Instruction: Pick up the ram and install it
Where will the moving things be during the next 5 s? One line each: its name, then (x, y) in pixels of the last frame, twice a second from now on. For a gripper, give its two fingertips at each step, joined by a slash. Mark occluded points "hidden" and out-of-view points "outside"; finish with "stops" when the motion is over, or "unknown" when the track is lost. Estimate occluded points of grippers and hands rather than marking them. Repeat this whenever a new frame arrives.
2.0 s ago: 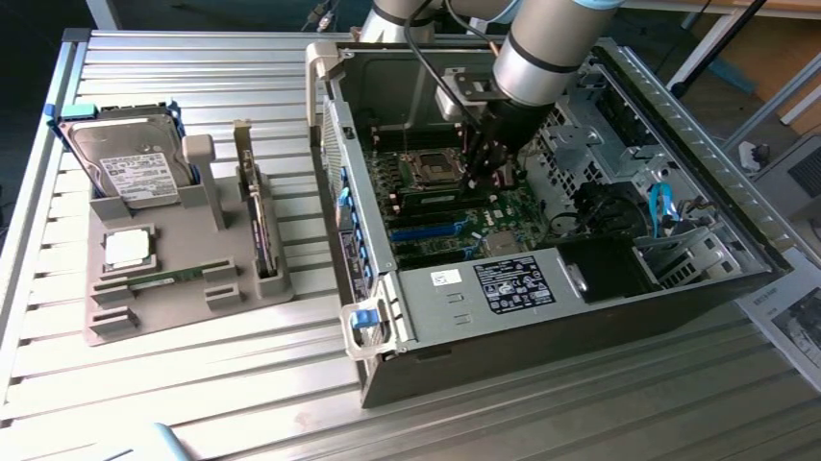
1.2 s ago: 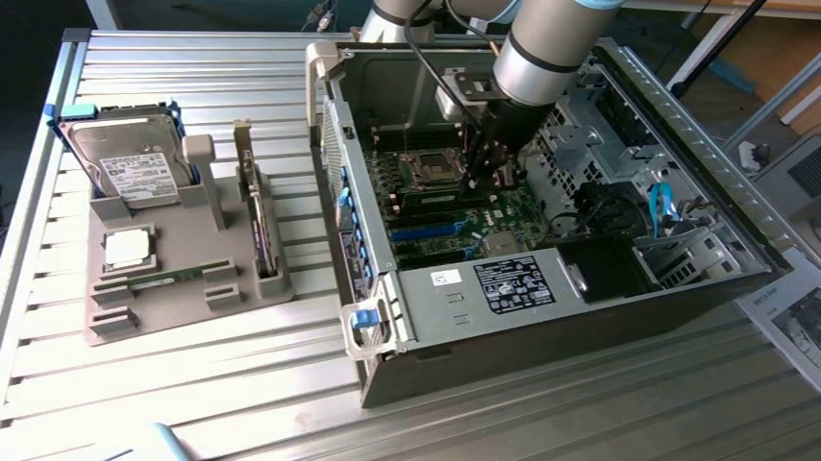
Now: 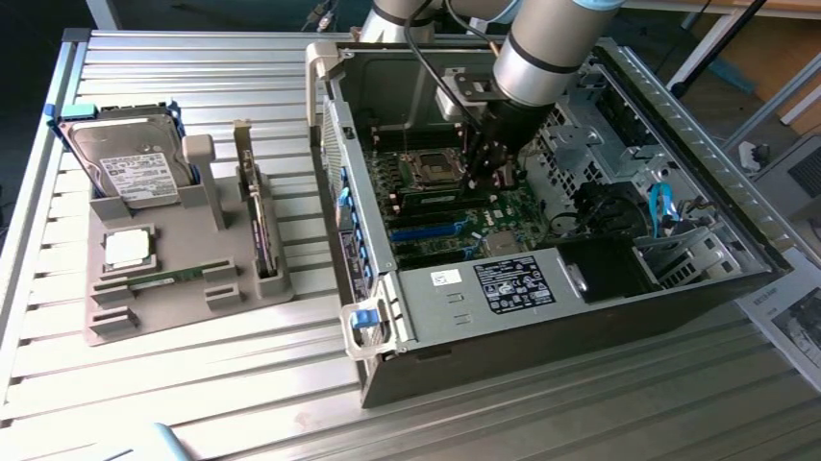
gripper: (461, 255)/(461, 256) (461, 256)/(461, 257) (460, 259)/(460, 260) (460, 259)/(460, 260) (460, 257)/(460, 263) (459, 255)/(461, 265) (459, 254)/(461, 264) (461, 247)/(462, 257) (462, 240)/(463, 249) (463, 234)/(464, 244) (464, 222)/(466, 232)

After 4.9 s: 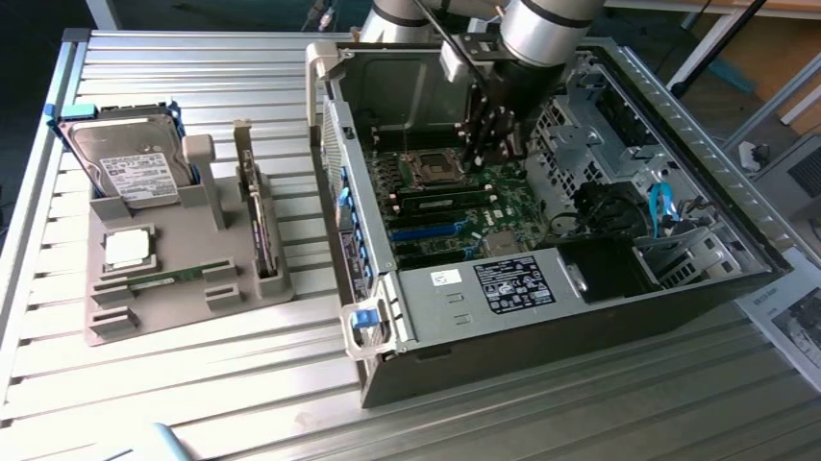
gripper: (464, 224)/(465, 234) (466, 214)/(467, 224) (467, 211)/(468, 220) (467, 211)/(468, 220) (467, 211)/(468, 220) (467, 215)/(467, 215) (467, 215)/(467, 215) (467, 215)/(467, 215) (475, 216)/(475, 216) (482, 216)/(482, 216) (494, 216)/(494, 216)

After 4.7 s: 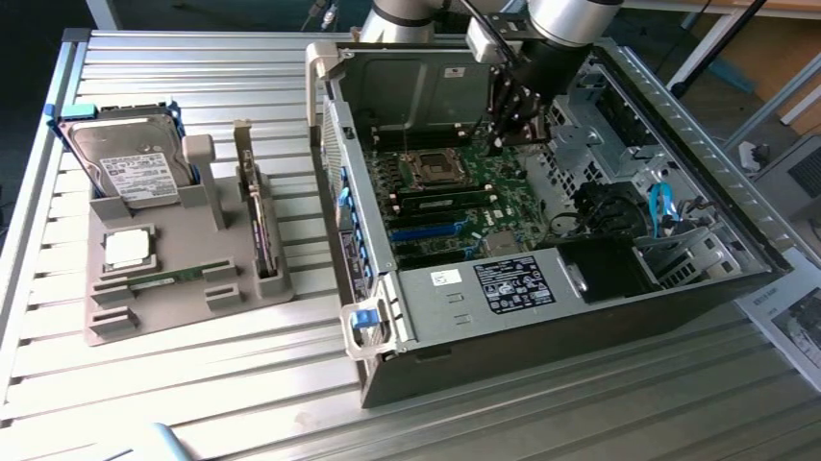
gripper: (486, 216)/(486, 216) (495, 216)/(495, 216) (495, 217)/(495, 218) (494, 224)/(494, 224) (492, 232)/(492, 232) (490, 240)/(490, 240) (489, 247)/(489, 247) stops

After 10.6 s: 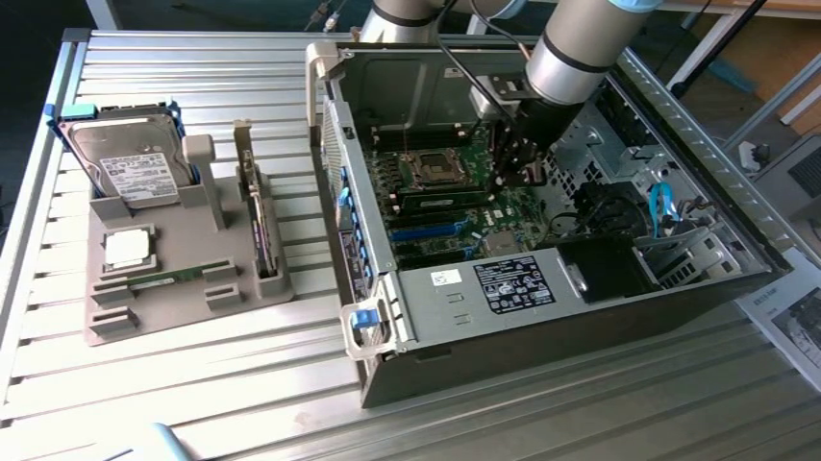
gripper: (492, 256)/(492, 256) (492, 255)/(492, 255) (493, 255)/(493, 255) (487, 254)/(487, 255) (476, 254)/(476, 254) (466, 254)/(466, 254) (455, 253)/(455, 253) (447, 253)/(447, 253) (441, 253)/(441, 253) stops

